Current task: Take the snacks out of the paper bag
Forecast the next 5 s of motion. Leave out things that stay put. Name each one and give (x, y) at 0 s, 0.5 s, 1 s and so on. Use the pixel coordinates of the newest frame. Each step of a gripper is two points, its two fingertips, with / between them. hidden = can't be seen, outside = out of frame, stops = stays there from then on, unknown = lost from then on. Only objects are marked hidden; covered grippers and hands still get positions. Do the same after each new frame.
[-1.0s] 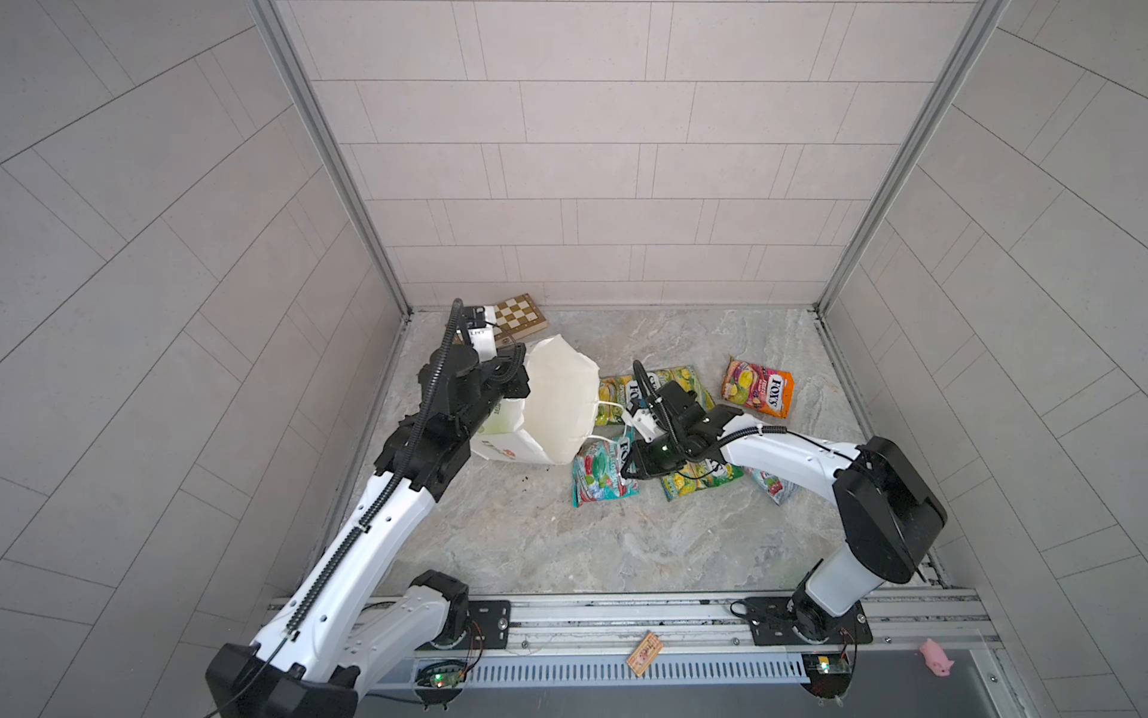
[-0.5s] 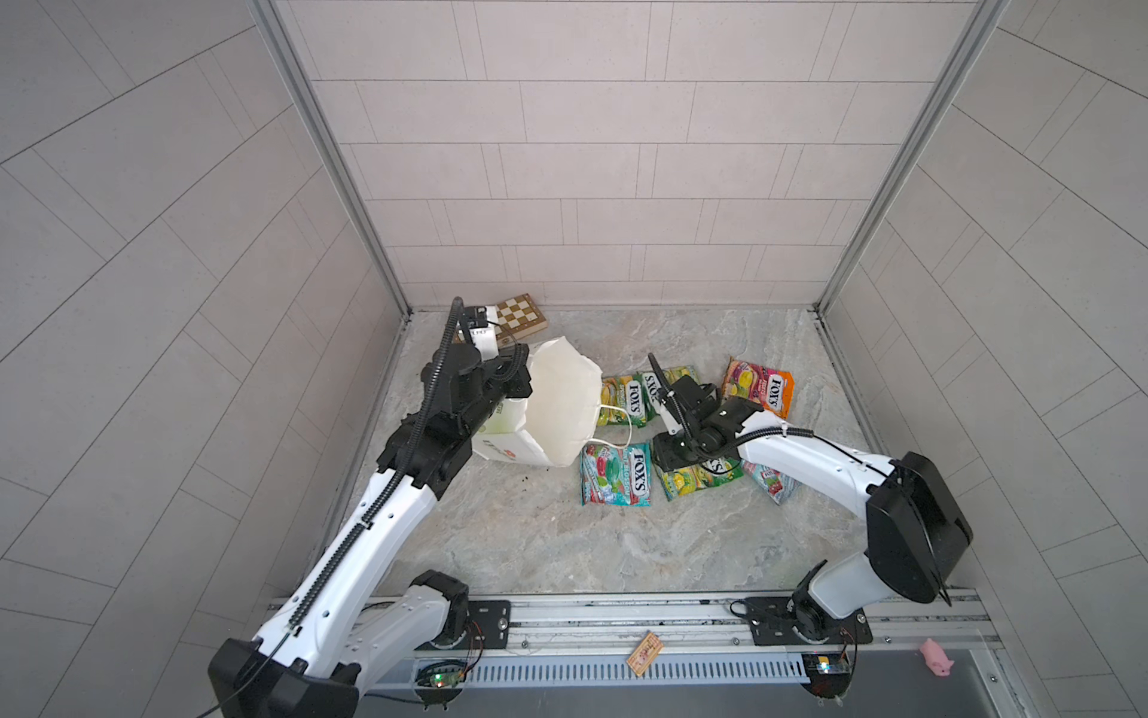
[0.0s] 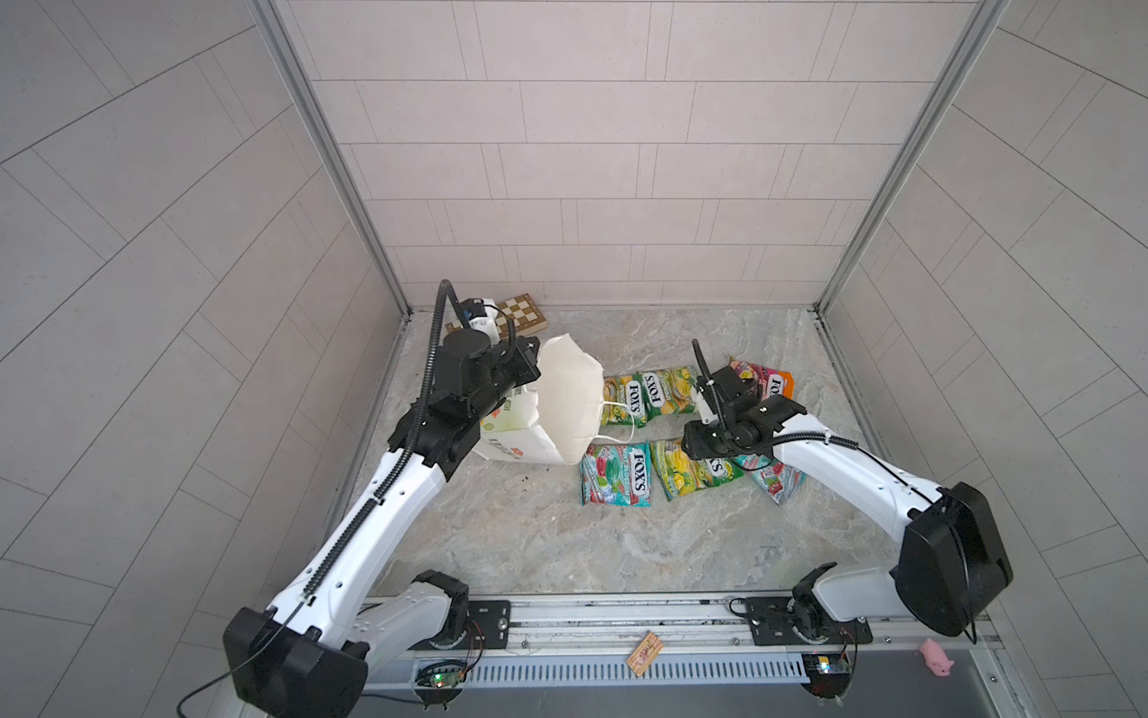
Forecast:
white paper bag: (549, 406) (583, 391) (563, 391) (542, 391) (542, 391) (513, 395) stops
left gripper: (538, 370)/(535, 377) (547, 352)/(543, 361) (531, 357)/(527, 366) (484, 361)/(481, 370) (490, 361)/(488, 372) (471, 354)/(473, 377) (448, 362)/(453, 387) (420, 386)/(428, 410) (437, 400)/(448, 420) (459, 414)/(471, 435) (469, 421)/(483, 438)
right gripper: (685, 451)/(691, 433) (694, 458)/(700, 440) (692, 458)/(698, 440) (691, 458)/(696, 440) (691, 458)/(696, 440) (691, 458)/(696, 440) (694, 457)/(700, 439) (712, 453)/(717, 434) (749, 441)/(758, 424) (761, 439)/(773, 426) (757, 437)/(772, 427)

